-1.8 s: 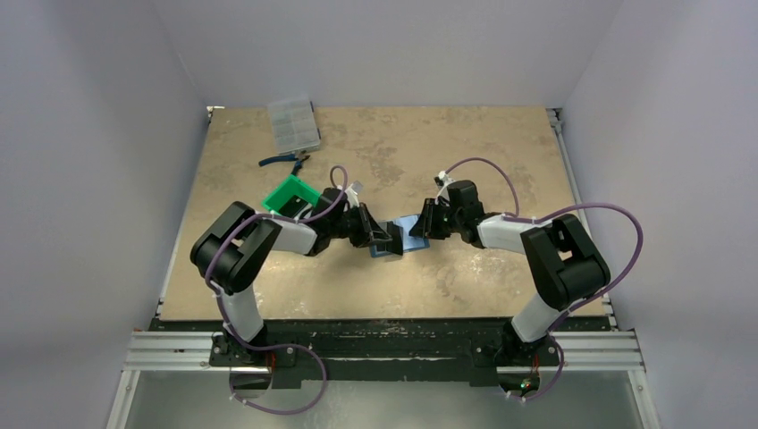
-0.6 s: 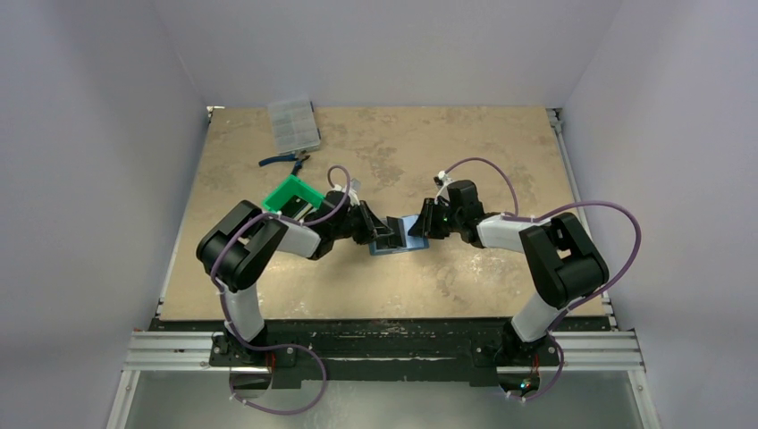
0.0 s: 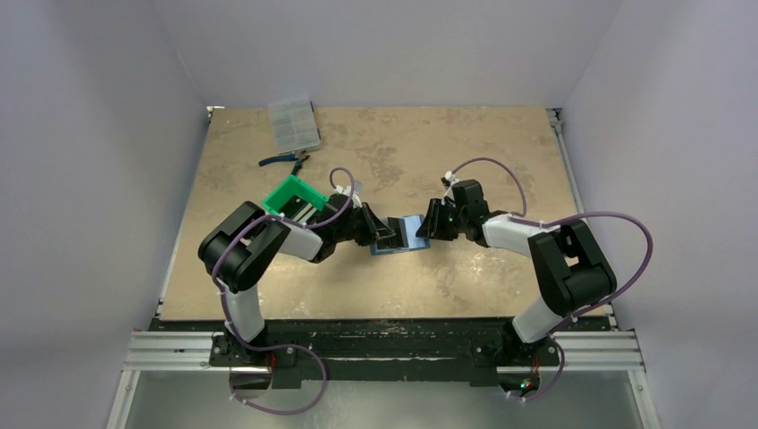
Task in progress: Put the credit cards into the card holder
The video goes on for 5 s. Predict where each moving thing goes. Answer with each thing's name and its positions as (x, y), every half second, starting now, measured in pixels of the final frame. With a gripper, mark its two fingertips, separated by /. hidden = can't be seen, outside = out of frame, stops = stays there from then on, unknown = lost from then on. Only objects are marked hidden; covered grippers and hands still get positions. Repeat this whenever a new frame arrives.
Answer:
robot's left gripper: (393, 234)/(394, 233) (402, 233)/(405, 232) (393, 235)/(405, 232) (397, 233)/(414, 233) (391, 232)/(406, 233) (396, 236)/(397, 236) (393, 238)/(394, 238) (394, 238)/(395, 238) (393, 238)/(394, 238) (371, 215)/(376, 215) (292, 207)/(316, 204)
robot's right gripper: (418, 233)/(425, 235) (418, 233)/(422, 234) (415, 234)/(418, 235) (415, 234)/(419, 234) (413, 233)/(419, 234) (412, 232)/(421, 233) (409, 233)/(419, 234) (408, 234)/(416, 236) (404, 236)/(411, 236) (380, 231)/(389, 230) (377, 228)/(387, 228)

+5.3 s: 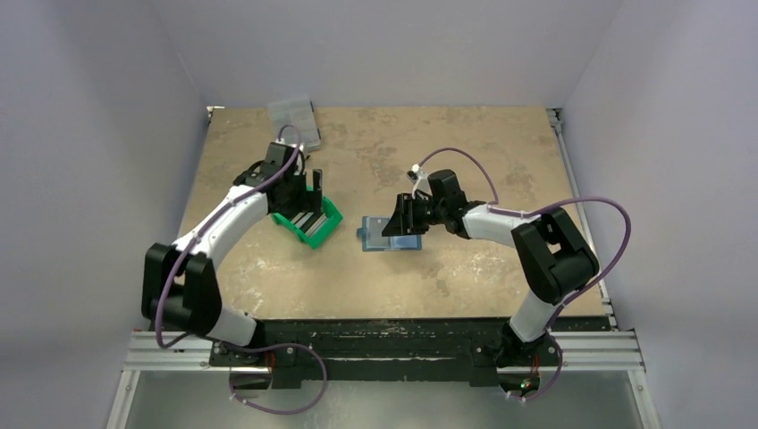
black credit card: (302, 217) (302, 215) (302, 213) (301, 214) (300, 214) (305, 216) (318, 220) (323, 221) (325, 222) stops
robot's left gripper: (288, 209)/(320, 208) (289, 204)/(320, 210) (300, 209)/(316, 212) (304, 206)/(306, 206) (299, 206)/(301, 206) (302, 203)/(304, 203) (318, 211)/(320, 211) (322, 216)/(329, 217) (327, 219)/(334, 220) (327, 220)/(342, 221) (334, 224)/(347, 225)
robot's right gripper: (383, 233)/(392, 233) (381, 233)/(389, 232) (380, 232)/(388, 231) (380, 231)/(388, 230) (380, 231)/(388, 231) (359, 225)/(368, 224) (336, 220)/(346, 219) (329, 226)/(338, 226) (334, 220)/(343, 220) (341, 221)/(350, 222) (344, 221)/(353, 222)

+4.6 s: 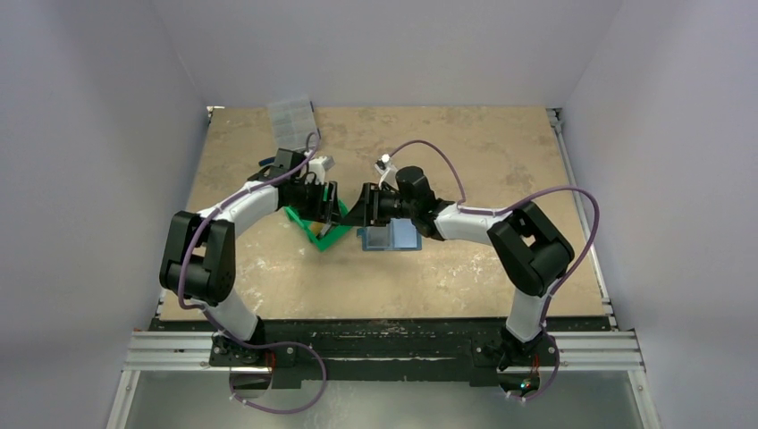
black credit card: (328, 222) (331, 224) (334, 226) (336, 226) (335, 225) (329, 218) (312, 204) (317, 202) (325, 201) (361, 210) (360, 202)
green plastic bin: (319, 217) (321, 219) (322, 221) (323, 224) (326, 227) (333, 230) (332, 228) (323, 223) (316, 219) stops
robot's left gripper: (329, 221)/(344, 222) (334, 224)/(347, 225) (339, 225)/(344, 226) (341, 225)/(345, 226) (344, 225)/(347, 225) (331, 211)/(332, 212) (308, 191)/(309, 192) (297, 187)/(298, 187) (321, 195)/(322, 195) (356, 207)/(356, 207) (352, 200)/(353, 200)
robot's right gripper: (342, 221)/(352, 222) (345, 221)/(355, 222) (352, 220)/(361, 221) (352, 219)/(362, 220) (353, 220)/(362, 220) (355, 221)/(364, 222) (356, 239)/(367, 238) (316, 240)/(326, 238) (352, 221)/(363, 219) (372, 217)/(375, 219) (375, 214)/(375, 215)

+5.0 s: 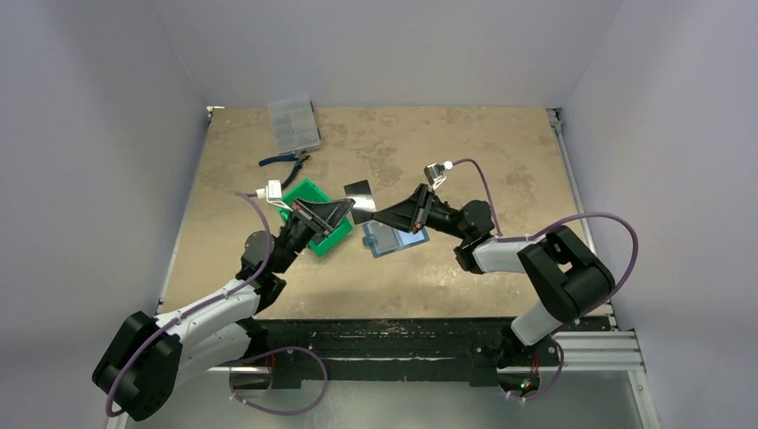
black credit card: (360, 201) (387, 198) (398, 221) (407, 240) (405, 241) (401, 235) (397, 229) (393, 227) (392, 228) (394, 229) (387, 237)
robot's left gripper: (353, 200)/(353, 200) (359, 205)/(366, 202) (392, 230)/(396, 229) (389, 244)/(390, 244) (387, 244)/(388, 244) (386, 245)/(387, 245) (387, 245)/(388, 245) (386, 246)/(388, 246) (374, 245)/(376, 245) (369, 251)/(370, 251) (369, 252)/(370, 252)
robot's right gripper: (375, 213)/(375, 215) (397, 209)/(397, 209) (420, 230)/(420, 230) (418, 245)/(418, 245) (417, 247)/(417, 247) (411, 241)/(411, 241) (406, 234)/(406, 234) (401, 235)/(401, 235) (405, 233)/(411, 234) (398, 218)/(407, 218) (384, 227)/(394, 226)

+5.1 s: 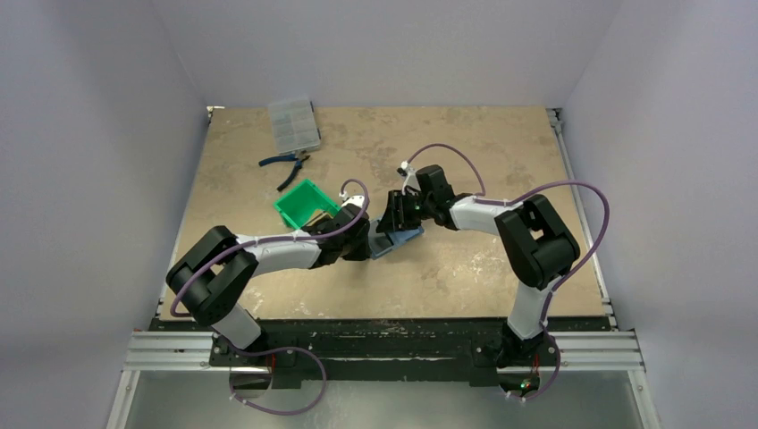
blue card holder: (394, 235) (394, 235) (394, 235) (394, 235) (391, 236) (386, 238) (381, 240) stops
robot's left gripper: (369, 252)/(370, 252) (368, 252)/(369, 252) (366, 241)/(379, 242) (368, 237)/(383, 239) (374, 239)/(376, 240) (373, 240)/(374, 241) (367, 246)/(368, 246) (361, 244)/(368, 245) (357, 246)/(371, 247) (360, 251)/(386, 249) (362, 254)/(387, 248)
robot's right gripper: (377, 230)/(386, 229) (382, 224)/(393, 224) (423, 220)/(436, 224) (417, 222)/(429, 227) (408, 225)/(419, 229) (389, 225)/(397, 230) (376, 232)/(382, 237) (376, 239)/(381, 244) stops

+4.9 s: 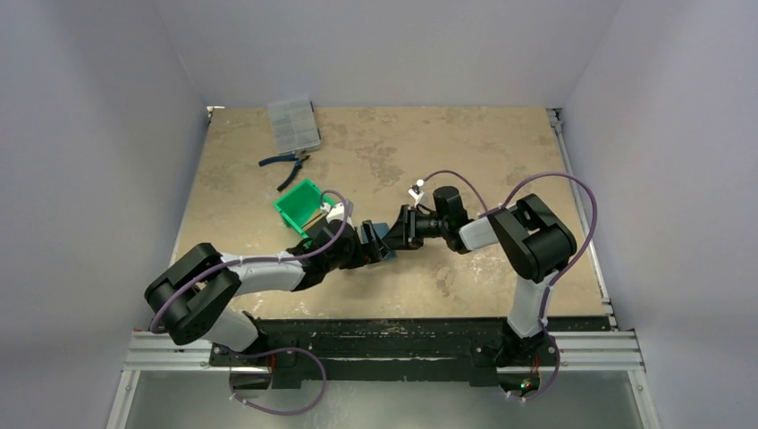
robot's left gripper: (364, 255)/(389, 249) (352, 235)/(374, 224) (363, 252)/(383, 238) (365, 249)/(382, 235) (351, 235)/(368, 221) (361, 236)/(380, 229) (362, 240)/(385, 235) (372, 234)/(396, 230) (382, 228)/(404, 224) (356, 221)/(377, 220) (348, 243)/(371, 244)
robot's right gripper: (378, 244)/(383, 247) (379, 244)/(384, 247) (379, 244)/(384, 247) (378, 244)/(383, 247) (378, 245)/(383, 247) (389, 243)/(399, 242) (396, 253)/(407, 252) (387, 249)/(396, 247) (381, 248)/(395, 243) stops

